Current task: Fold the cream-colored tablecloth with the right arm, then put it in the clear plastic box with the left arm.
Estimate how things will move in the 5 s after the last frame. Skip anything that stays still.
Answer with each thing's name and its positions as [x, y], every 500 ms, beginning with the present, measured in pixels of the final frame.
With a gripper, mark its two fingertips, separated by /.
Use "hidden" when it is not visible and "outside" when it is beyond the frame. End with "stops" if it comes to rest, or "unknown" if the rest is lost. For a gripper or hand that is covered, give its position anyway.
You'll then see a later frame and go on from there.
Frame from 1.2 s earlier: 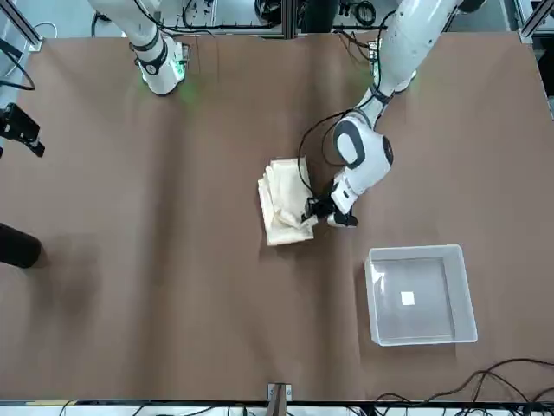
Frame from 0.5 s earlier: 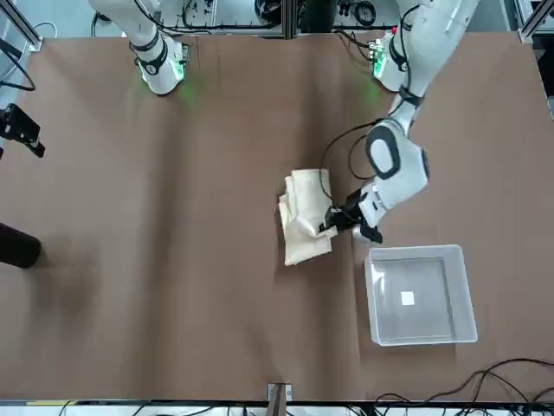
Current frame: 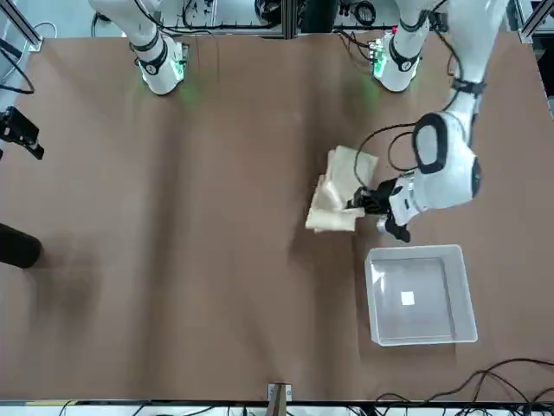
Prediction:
cream-colored tablecloth: [341, 191] [396, 175] [428, 194] [430, 212] [432, 229] [429, 245] [433, 259] [435, 263] [427, 269] [419, 275] [419, 275]
right gripper: [347, 204]/[349, 207] [396, 192]/[398, 195] [422, 208]/[424, 211] [422, 220]/[424, 224] [422, 233]/[424, 236] [418, 243]/[420, 246] [421, 252]/[422, 256] [417, 255]/[419, 258] [413, 258]/[418, 259] [410, 254]/[424, 249] [403, 248]/[422, 245]

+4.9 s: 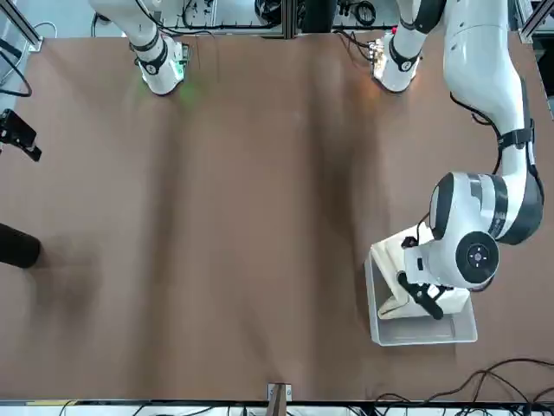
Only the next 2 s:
right gripper: [403, 244]/[422, 242] [403, 263]/[422, 260] [411, 273]/[424, 278] [450, 236]/[451, 251] [489, 178]/[488, 197]

